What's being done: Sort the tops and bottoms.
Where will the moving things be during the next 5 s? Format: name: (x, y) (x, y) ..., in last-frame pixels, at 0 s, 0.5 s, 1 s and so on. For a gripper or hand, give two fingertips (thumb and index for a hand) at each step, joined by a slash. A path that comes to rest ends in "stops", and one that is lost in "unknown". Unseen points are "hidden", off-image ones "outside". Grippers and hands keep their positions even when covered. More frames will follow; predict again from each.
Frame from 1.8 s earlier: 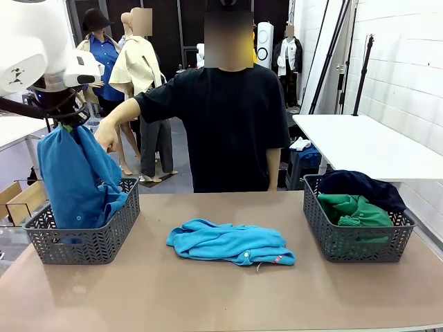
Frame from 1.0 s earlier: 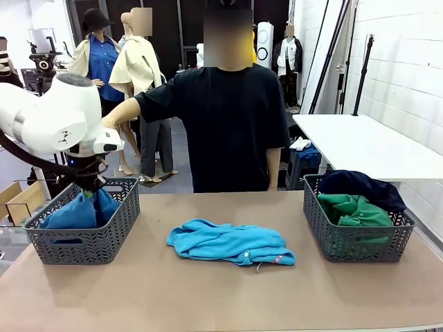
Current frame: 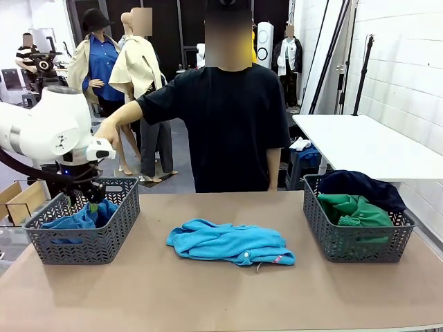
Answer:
hand on the left: (109, 152)/(101, 164) (163, 192)/(158, 201) outside outside outside outside outside outside outside outside outside
robot's left gripper: (93, 210)/(74, 204) (78, 169)/(50, 160) (24, 149)/outside outside outside stops
robot's right gripper: outside outside outside outside outside outside outside (372, 55)/(352, 62) (303, 110)/(297, 117) (268, 172)/(266, 188) (260, 201)/(258, 219)

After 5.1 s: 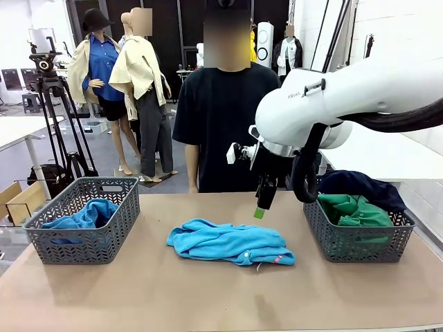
turquoise garment with pink label: (230, 243) (230, 243) (230, 243) (230, 243) (230, 243) (230, 243) (231, 244) (232, 242) (237, 216) (246, 142) (239, 104)
robot's right gripper: (259, 199)/(257, 217) (257, 203)/(256, 221) (240, 228)/(241, 243) (240, 239)/(241, 255) (243, 238)/(242, 257) (243, 246)/(243, 265) (243, 251)/(243, 261) (244, 251)/(244, 255) (247, 214)/(247, 218) (253, 119)/(253, 122) (246, 75)/(245, 79)

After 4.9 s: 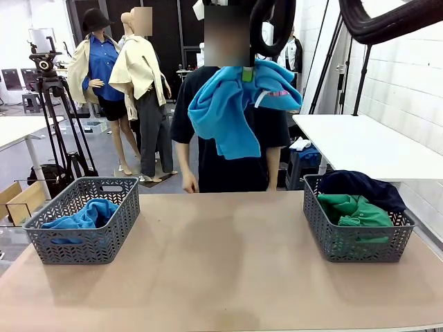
turquoise garment with pink label: (239, 104) (236, 103) (233, 103) (230, 103) (230, 103) (205, 118) (167, 132) (131, 161) (126, 169) (130, 171) (125, 167)
hand on the left: (197, 192)/(193, 200) (159, 176)/(154, 186) (121, 160)/(115, 173) (98, 150)/(92, 166) (98, 152)/(93, 167) (100, 151)/(94, 167) (102, 148)/(96, 163) stops
robot's right gripper: (249, 77)/(248, 81) (236, 74)/(235, 78) (239, 74)/(238, 78) (239, 74)/(238, 78) (239, 74)/(238, 78) (211, 88)/(209, 92) (173, 102)/(171, 107) (141, 139)/(136, 143) (133, 146)/(128, 150) (136, 147)/(131, 150) (133, 147)/(127, 149)

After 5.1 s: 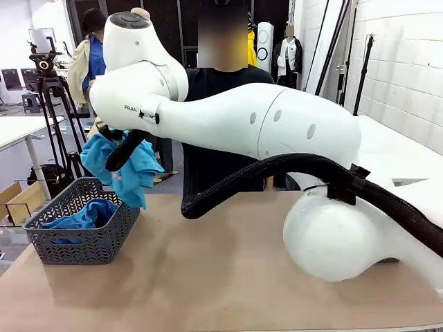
turquoise garment with pink label: (122, 165) (96, 162) (101, 198) (100, 203) stops
hand on the left: (102, 148)/(96, 163) (102, 148)/(96, 163) (102, 148)/(96, 163) (102, 148)/(96, 163) (102, 148)/(96, 162) (103, 147)/(97, 162) (104, 147)/(97, 162) (104, 147)/(98, 162) (105, 147)/(99, 162) (106, 147)/(100, 161) (127, 159)/(120, 168)
robot's left gripper: outside outside outside outside outside outside outside outside (2, 188)/outside (97, 152)/(70, 153) (119, 159)/(93, 152)
robot's right gripper: (127, 145)/(121, 146) (104, 143)/(97, 142) (103, 182)/(96, 182) (107, 191)/(87, 193) (122, 174)/(90, 181) (192, 132)/(164, 148) (199, 130)/(171, 146) (198, 131)/(171, 147) (224, 107)/(195, 123) (290, 64)/(250, 83) (349, 112)/(298, 131)

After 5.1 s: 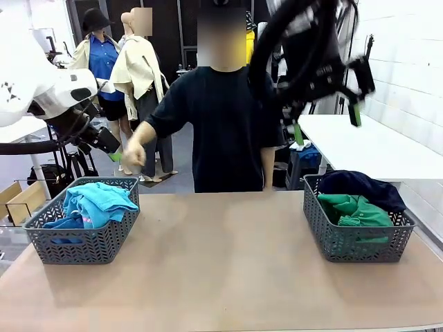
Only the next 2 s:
robot's left gripper: (116, 159)/(89, 152) (99, 163)/(67, 158) (94, 171)/(63, 166) stops
robot's right gripper: (356, 131)/(304, 147) (367, 235)/(324, 232) (330, 210)/(292, 200) (334, 210)/(295, 201) (334, 211)/(295, 202)

